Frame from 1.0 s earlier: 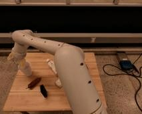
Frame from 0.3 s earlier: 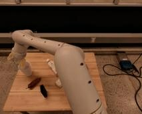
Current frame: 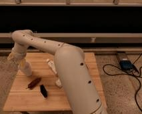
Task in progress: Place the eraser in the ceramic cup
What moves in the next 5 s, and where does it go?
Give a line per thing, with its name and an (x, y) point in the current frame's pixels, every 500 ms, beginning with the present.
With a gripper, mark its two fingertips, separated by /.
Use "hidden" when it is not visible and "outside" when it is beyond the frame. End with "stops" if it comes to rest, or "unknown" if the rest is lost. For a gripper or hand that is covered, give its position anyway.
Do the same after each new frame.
robot's right gripper: (22, 71)/(8, 61) (22, 71)/(8, 61) (22, 71)/(8, 61) (22, 71)/(8, 61) (26, 74)/(11, 65) (34, 79)/(19, 71) (42, 83)/(27, 75) (44, 87)/(29, 79) (44, 91)/(29, 84) (46, 95)/(31, 88) (45, 94)/(36, 90)

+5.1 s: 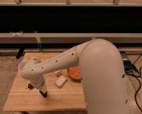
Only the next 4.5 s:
black eraser: (43, 92) (43, 91) (40, 80) (38, 69) (33, 65) (28, 61) (23, 60) (22, 64) (23, 65) (24, 67)
robot's right gripper: (45, 94)/(37, 90) (41, 91)/(40, 90) (40, 82)/(39, 82) (37, 70)/(37, 69) (32, 60)/(31, 60) (26, 57)/(25, 57) (22, 59)/(19, 58) (26, 65)/(13, 61) (29, 66)/(14, 62) (28, 66)/(14, 61)

